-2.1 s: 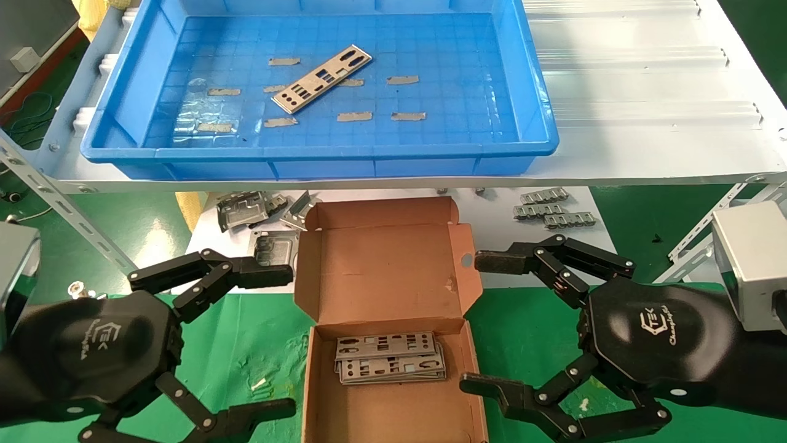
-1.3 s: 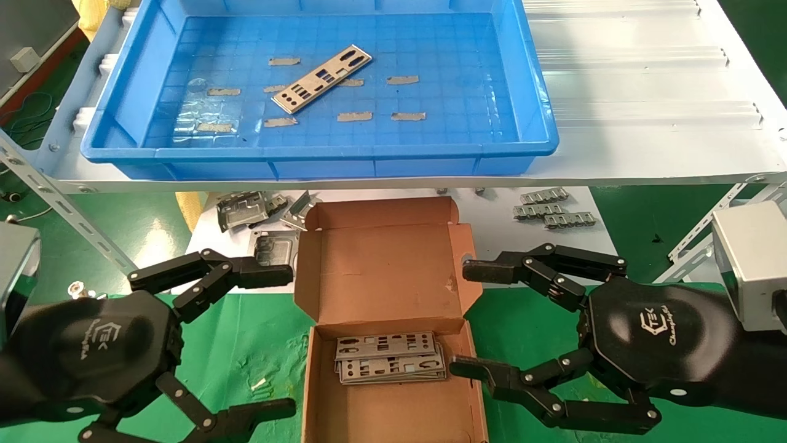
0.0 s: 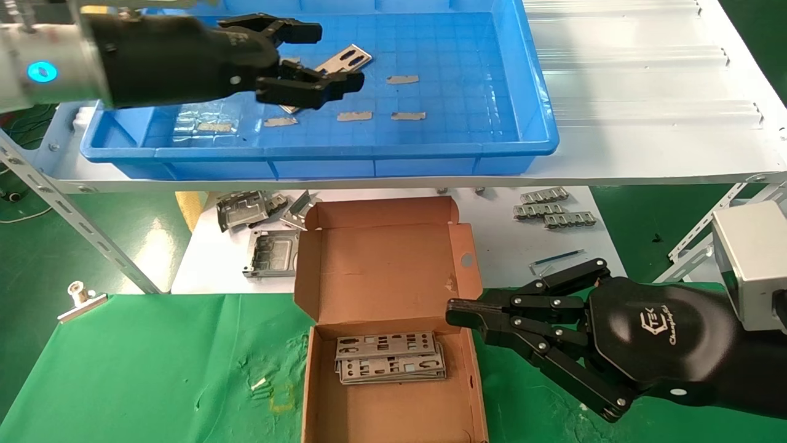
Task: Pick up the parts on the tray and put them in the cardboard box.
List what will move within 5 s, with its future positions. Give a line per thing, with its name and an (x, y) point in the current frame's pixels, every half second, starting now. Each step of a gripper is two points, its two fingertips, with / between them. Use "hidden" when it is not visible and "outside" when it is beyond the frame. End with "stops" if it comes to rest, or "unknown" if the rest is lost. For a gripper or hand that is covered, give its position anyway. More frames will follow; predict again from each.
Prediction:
perforated metal I/O shield plate: (322, 79) (322, 79) (322, 79) (321, 79) (321, 79) (314, 51) (342, 83) (395, 167) (391, 301) (388, 337) (386, 345)
robot's left gripper: (351, 79)/(318, 35) (354, 65)/(317, 34) (353, 76)/(315, 46) (353, 78)/(320, 52) (349, 73)/(330, 58) (343, 41)/(328, 30) (372, 32)/(359, 16) (404, 139)/(399, 115) (398, 291)/(395, 268) (407, 349)/(404, 328) (412, 358)/(408, 335)
robot's right gripper: (482, 318)/(483, 313) (482, 318)/(483, 313) (482, 323)/(483, 307) (486, 342)/(489, 292) (496, 363)/(500, 279) (502, 370)/(504, 275) stops

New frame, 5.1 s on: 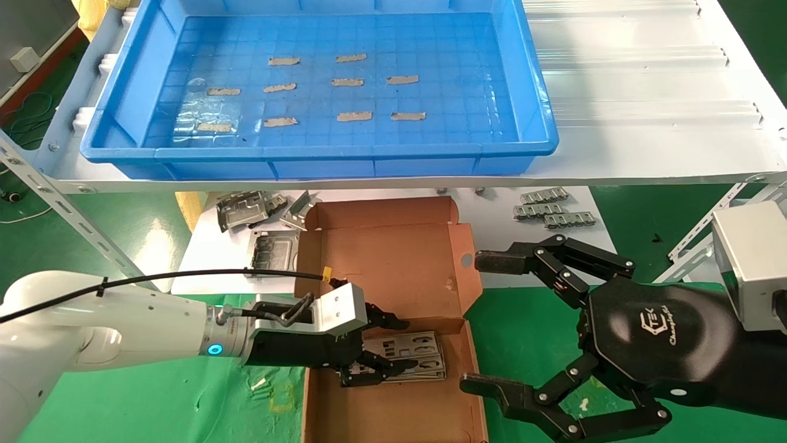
robot's left gripper: (413, 360)/(409, 335) (417, 387)/(412, 340) (416, 413)/(412, 343) (401, 395)/(394, 322) (372, 373)/(363, 298) (337, 365)/(329, 282) (302, 379)/(297, 280) (285, 398)/(283, 287) (287, 394)/(285, 286) stops

